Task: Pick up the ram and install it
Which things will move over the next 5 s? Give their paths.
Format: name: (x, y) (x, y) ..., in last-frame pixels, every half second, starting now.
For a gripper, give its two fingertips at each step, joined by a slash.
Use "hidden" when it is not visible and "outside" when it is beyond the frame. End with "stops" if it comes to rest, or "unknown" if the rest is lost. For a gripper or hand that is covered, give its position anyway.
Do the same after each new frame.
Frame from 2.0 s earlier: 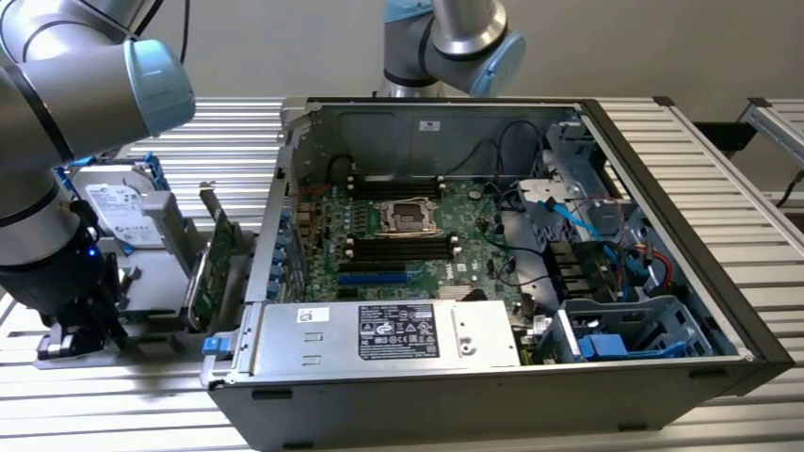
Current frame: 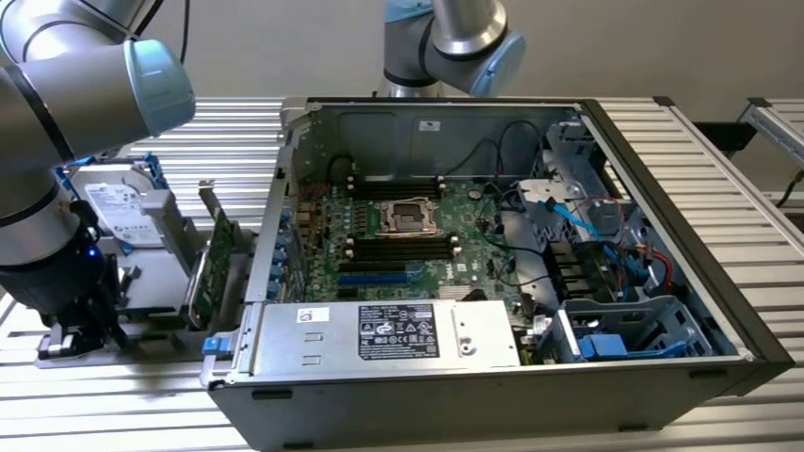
green RAM stick: (114, 339) (114, 339) (114, 339) (113, 338) (105, 331) (97, 324) (84, 315) (81, 305) (83, 294) (90, 279) (93, 265)
gripper: (114, 346)/(113, 350) (114, 346)/(113, 350) (114, 346)/(113, 349) (113, 345)/(112, 348) (107, 339)/(106, 343) (98, 330)/(96, 333) (89, 319)/(88, 322) (87, 308)/(86, 311) (94, 296)/(92, 300) (97, 282)/(96, 286) (103, 267)/(101, 270)

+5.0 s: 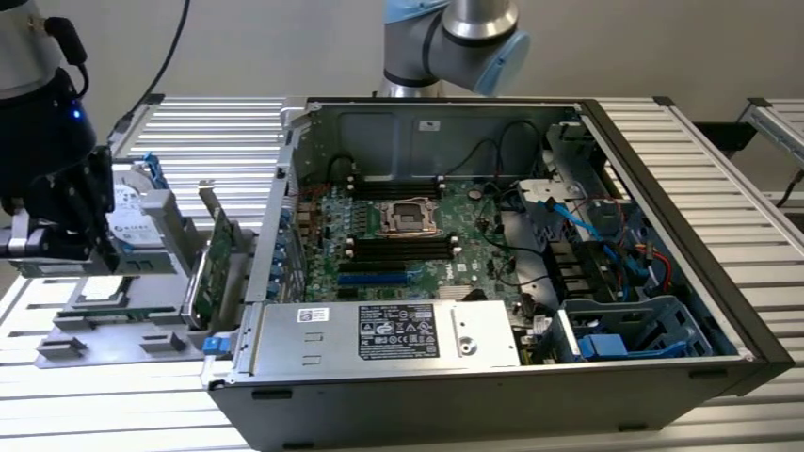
green RAM stick: (93, 265) (101, 249) (113, 234) (132, 221) (155, 210) (180, 204) (206, 198) (232, 193) (256, 186) (276, 175) (295, 164)
gripper: (103, 267)/(101, 270) (112, 251)/(111, 254) (127, 236)/(126, 239) (145, 221)/(144, 225) (169, 211)/(168, 215) (197, 207)/(196, 210) (225, 204)/(224, 207) (249, 198)/(248, 201) (270, 187)/(269, 190) (288, 176)/(288, 179) (306, 165)/(305, 168)

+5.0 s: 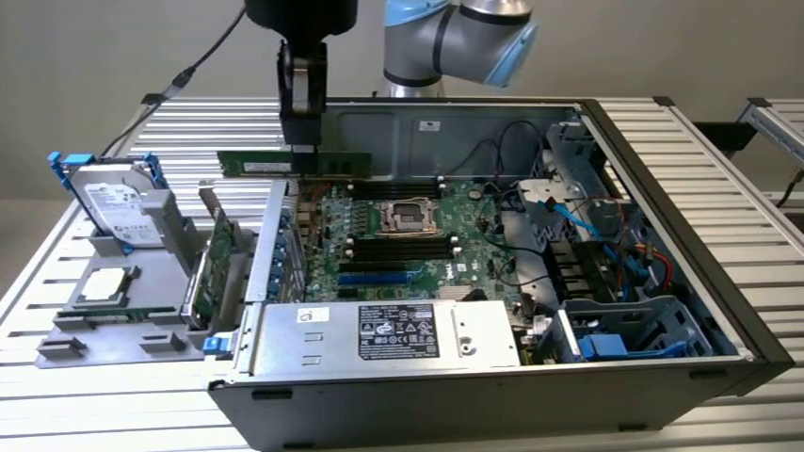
green RAM stick: (295, 164) (314, 156) (335, 149) (357, 145) (379, 145) (392, 144) (400, 143) (404, 139) stops
gripper: (306, 165)/(305, 168) (324, 156)/(324, 159) (344, 150)/(344, 152) (366, 146)/(367, 149) (385, 146)/(385, 148) (400, 146)/(401, 148) (408, 144)/(408, 146) (411, 139)/(411, 141) stops

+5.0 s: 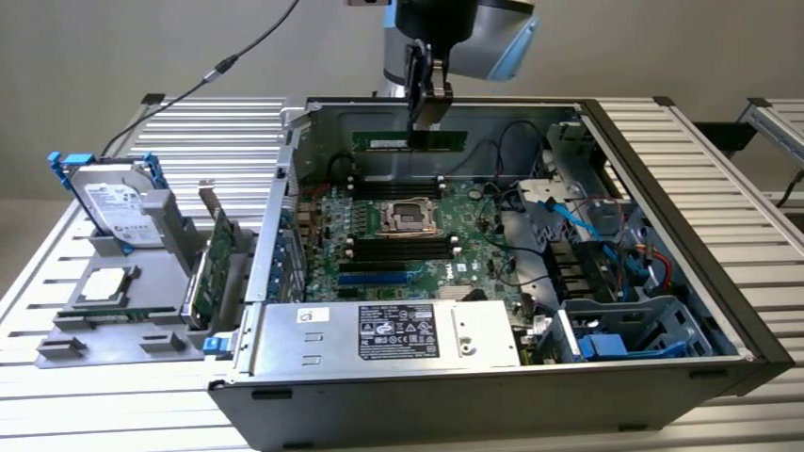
green RAM stick: (410, 142) (410, 142) (410, 142) (410, 143) (410, 154) (410, 164) (409, 173) (408, 186) (407, 191) (407, 197) (407, 202)
gripper: (414, 142)/(415, 144) (414, 142)/(415, 144) (414, 142)/(415, 144) (414, 143)/(415, 145) (414, 149)/(414, 151) (415, 164)/(416, 167) (415, 175)/(416, 177) (415, 186)/(415, 188) (414, 193)/(414, 195) (413, 198)/(414, 201) (413, 204)/(413, 206)

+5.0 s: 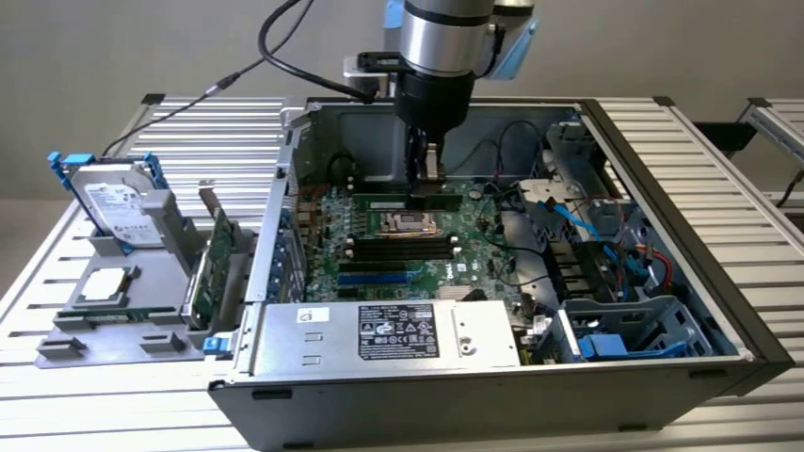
green RAM stick: (407, 202) (406, 208) (406, 213) (406, 218) (405, 222) (405, 228) (405, 233) stops
gripper: (413, 204)/(413, 206) (412, 209)/(413, 211) (412, 214)/(412, 216) (411, 219)/(412, 221) (411, 224)/(411, 226) (411, 229)/(411, 231) (410, 233)/(411, 235) (410, 239)/(410, 241) stops

